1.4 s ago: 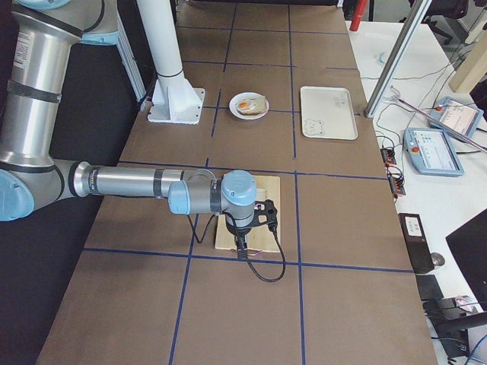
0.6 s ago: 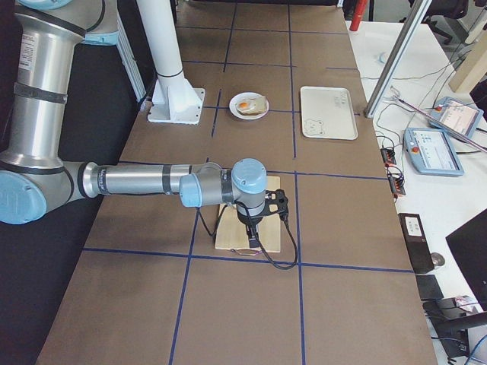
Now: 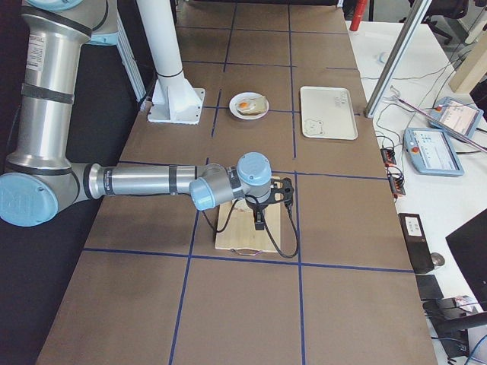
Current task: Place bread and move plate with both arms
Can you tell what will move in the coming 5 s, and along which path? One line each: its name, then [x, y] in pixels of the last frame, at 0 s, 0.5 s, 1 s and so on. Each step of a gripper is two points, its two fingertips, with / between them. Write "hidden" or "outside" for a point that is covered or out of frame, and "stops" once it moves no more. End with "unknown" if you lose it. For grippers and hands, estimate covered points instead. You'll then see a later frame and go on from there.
plain bread slice: [251, 198] [251, 198] [251, 198] [251, 198] [251, 198] [251, 198] [251, 197] [251, 196] [253, 183] [257, 163] hidden
robot's right gripper: [261, 190]/[261, 214] [256, 188]/[255, 209] [250, 195]/[248, 215] [246, 198]/[245, 216] [243, 201]/[242, 216] [243, 200]/[242, 214] [243, 202]/[243, 210] [243, 205]/[243, 206] [242, 194]/[242, 194] [250, 171]/[250, 171] [266, 135]/[266, 135]

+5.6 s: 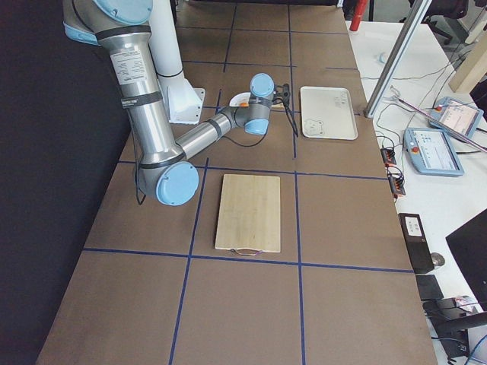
robot's left gripper: outside/[265, 2] outside/[266, 2] outside/[266, 2] outside/[266, 2] outside/[266, 1] outside/[266, 1] outside/[266, 1] outside/[274, 0] outside outside/[281, 5] [280, 19]/[277, 21]
robot's right gripper: [263, 98]/[263, 99] [255, 92]/[255, 92] [249, 95]/[249, 95] [248, 101]/[248, 101] [246, 106]/[246, 106] [244, 107]/[244, 108] [251, 105]/[251, 116] [276, 116]/[276, 133] [282, 156]/[287, 175] [264, 207]/[272, 230] [255, 221]/[261, 245]

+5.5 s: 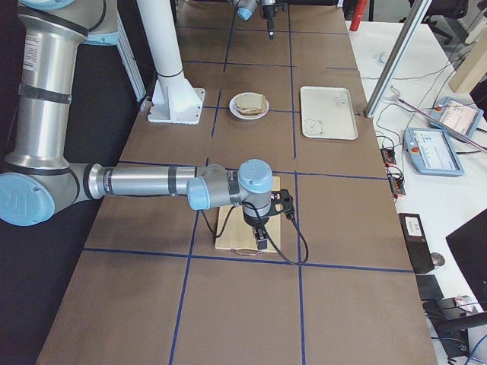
plain bread slice: [250, 102] [250, 102] [250, 102] [250, 102] [250, 102] [251, 101] [253, 99] [270, 95] [290, 91] [322, 95] [334, 99]
white round plate: [249, 106] [249, 106] [249, 106] [249, 106] [249, 106] [249, 105] [252, 103] [268, 99] [288, 95] [320, 98] [332, 103]
bread slice with fried egg: [251, 106] [251, 106] [251, 106] [251, 106] [251, 106] [252, 105] [254, 103] [271, 99] [290, 95] [322, 98] [334, 103]
robot's left gripper: [272, 41]/[272, 41] [264, 66]/[266, 64] [248, 87]/[250, 85] [246, 95]/[247, 94] [246, 97]/[247, 97] [247, 97]/[247, 97] [248, 93]/[248, 92] [256, 86]/[257, 86] [277, 84]/[278, 84] [309, 89]/[310, 89] [321, 96]/[321, 96]

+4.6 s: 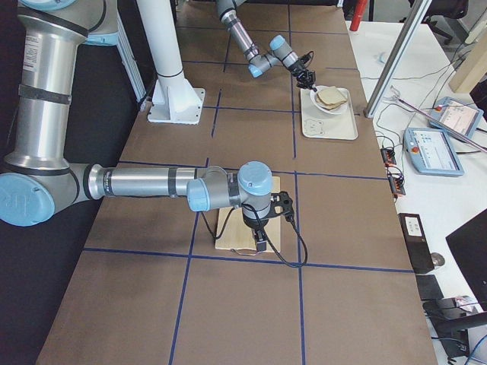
robot's left gripper: [315, 92]/[316, 91] [321, 97]/[322, 96] [315, 96]/[323, 91] [300, 80]/[308, 74] [300, 52]/[302, 52] [303, 25]/[300, 30] [301, 0]/[296, 7] outside outside stops

